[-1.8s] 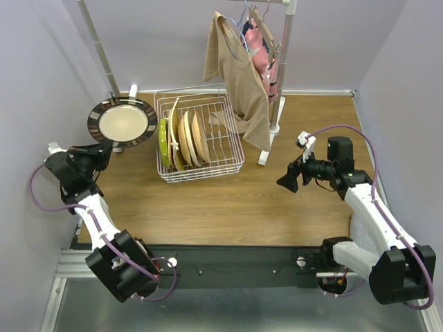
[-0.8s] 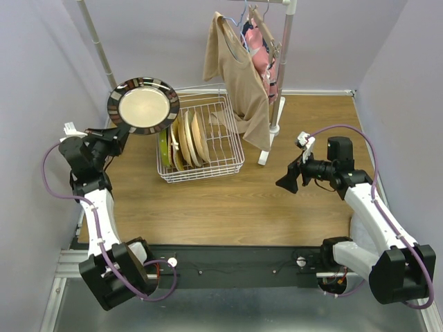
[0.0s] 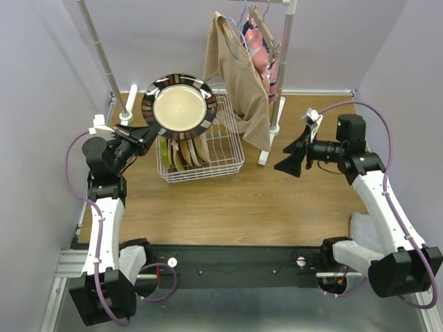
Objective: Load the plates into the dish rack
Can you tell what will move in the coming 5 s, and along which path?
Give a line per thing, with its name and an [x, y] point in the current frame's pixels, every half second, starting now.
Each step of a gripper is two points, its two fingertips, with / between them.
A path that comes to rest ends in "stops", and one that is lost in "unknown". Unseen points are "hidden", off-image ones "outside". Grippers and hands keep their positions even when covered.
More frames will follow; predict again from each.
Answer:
cream plate with dark striped rim: [179, 107] [205, 121] [231, 141] [245, 151] [249, 153] [250, 156] [244, 153] [223, 145] [204, 122] [207, 112] [212, 117]
robot's left gripper: [159, 125]/[159, 124] [182, 137]/[182, 137] [206, 152]/[206, 152] [219, 161]/[219, 161] [224, 164]/[227, 161] [230, 163]/[234, 161] [231, 161]/[231, 161] [210, 158]/[210, 158] [182, 129]/[182, 129] [194, 119]/[194, 119] [200, 121]/[200, 121]
robot's right gripper: [274, 166]/[283, 151] [270, 158]/[275, 153] [269, 152]/[273, 153] [269, 153]/[270, 155] [274, 157]/[274, 157] [275, 158]/[275, 158] [275, 158]/[275, 158] [276, 151]/[282, 145] [283, 151]/[298, 143] [286, 155]/[304, 149] [287, 156]/[305, 149]

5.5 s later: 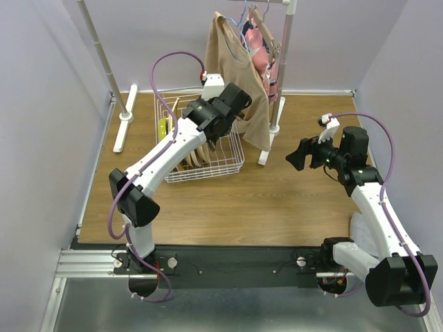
robot's left gripper: [203, 122]/[203, 122] [201, 124]/[201, 124] [201, 126]/[201, 126] [202, 129]/[202, 129] [202, 129]/[202, 129] [200, 121]/[200, 121] [198, 119]/[198, 119] [188, 127]/[188, 127] [194, 130]/[194, 130] stops
robot's right gripper: [287, 156]/[305, 150] [287, 156]/[305, 150] [287, 157]/[305, 150] [287, 157]/[305, 150] [287, 157]/[305, 150] [285, 161]/[302, 151] [285, 187]/[294, 166] [270, 188]/[268, 160] [225, 172]/[226, 147] [211, 153]/[215, 137] [211, 137]/[211, 137]

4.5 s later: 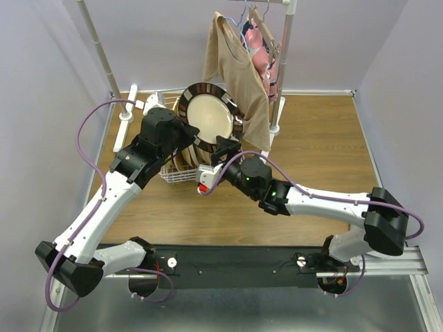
cream plate with dark striped rim: [210, 118] [208, 116] [204, 113] [201, 102] [216, 100] [219, 110] [216, 121] [216, 130] [214, 135] [207, 134] [207, 134]
pink patterned garment: [261, 59] [261, 59] [261, 59] [261, 59] [260, 56] [256, 47] [249, 38] [247, 38] [252, 45] [257, 51] [260, 52]
robot's left gripper: [196, 129]/[196, 129] [196, 129]/[196, 129] [183, 125]/[194, 115] [146, 113]/[162, 104] [116, 130]/[134, 122] [120, 136]/[138, 127] [118, 136]/[137, 127] [119, 137]/[139, 127] [122, 140]/[142, 131] [122, 141]/[141, 132] [123, 144]/[142, 136]
robot's right gripper: [211, 155]/[216, 136] [211, 138]/[211, 137] [208, 133]/[208, 133] [203, 123]/[203, 123] [216, 101]/[217, 101] [214, 114]/[215, 114] [214, 115]/[214, 115] [217, 131]/[217, 131] [209, 130]/[216, 129] [203, 130]/[218, 126] [210, 139]/[222, 123]

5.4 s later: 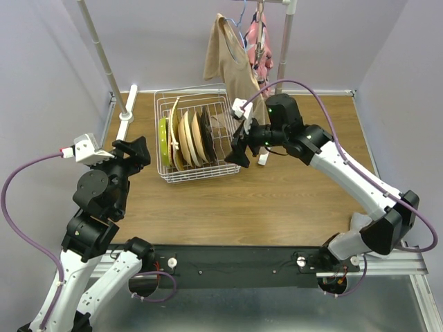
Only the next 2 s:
robot's left gripper: [123, 145]/[143, 137] [124, 146]/[145, 138] [126, 144]/[147, 136] [125, 145]/[149, 137] [128, 142]/[154, 134]
robot's right gripper: [225, 159]/[232, 137] [257, 171]/[263, 146] [292, 171]/[308, 150] [332, 150]/[360, 151] [349, 137]/[375, 148]

